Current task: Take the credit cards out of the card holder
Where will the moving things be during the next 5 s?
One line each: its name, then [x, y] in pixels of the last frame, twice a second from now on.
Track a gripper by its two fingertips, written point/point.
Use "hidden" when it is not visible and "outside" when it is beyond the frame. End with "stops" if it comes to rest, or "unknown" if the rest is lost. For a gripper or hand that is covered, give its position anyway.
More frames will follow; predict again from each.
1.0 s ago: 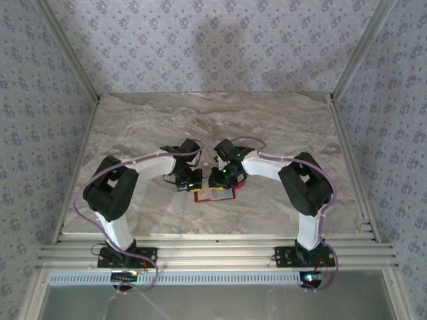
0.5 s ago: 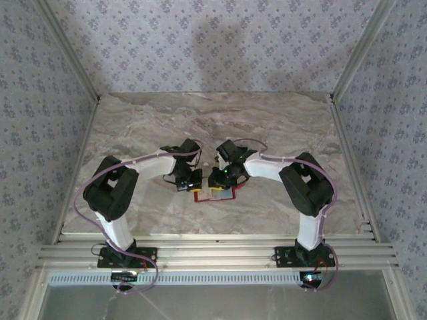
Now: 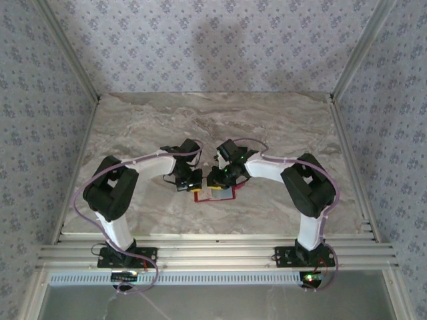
pale pink credit card: [205, 189] [205, 189] [204, 189] [204, 189] [204, 189] [204, 189] [208, 187] [208, 188] [217, 186] [232, 172] [243, 155]
robot's right gripper: [208, 186]/[212, 187] [206, 187]/[210, 188] [208, 187]/[210, 189] [210, 186]/[211, 187] [209, 186]/[211, 187] [210, 187]/[210, 187] [215, 185]/[215, 185] [211, 186]/[212, 187] [219, 186]/[219, 186] [233, 172]/[234, 172] [245, 153]/[245, 153]

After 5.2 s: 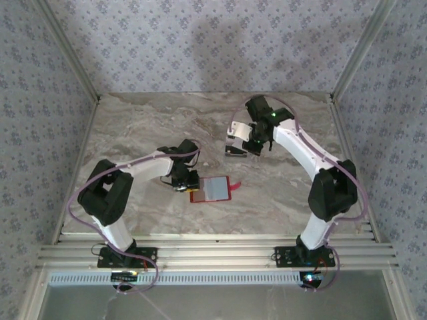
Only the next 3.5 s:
pale pink credit card: [247, 149] [241, 138] [238, 140] stops
robot's left gripper: [192, 190]/[196, 189] [186, 183]/[192, 182] [179, 186]/[185, 184] [176, 187]/[183, 186] [153, 180]/[175, 174] [123, 166]/[147, 162] [113, 163]/[136, 158] [122, 154]/[144, 152]
robot's right gripper: [246, 147]/[246, 147] [243, 135]/[243, 135] [242, 140]/[242, 139] [241, 139]/[241, 135] [249, 137]/[257, 121] [272, 160]/[293, 151] [281, 156]/[304, 154] [284, 152]/[306, 152]

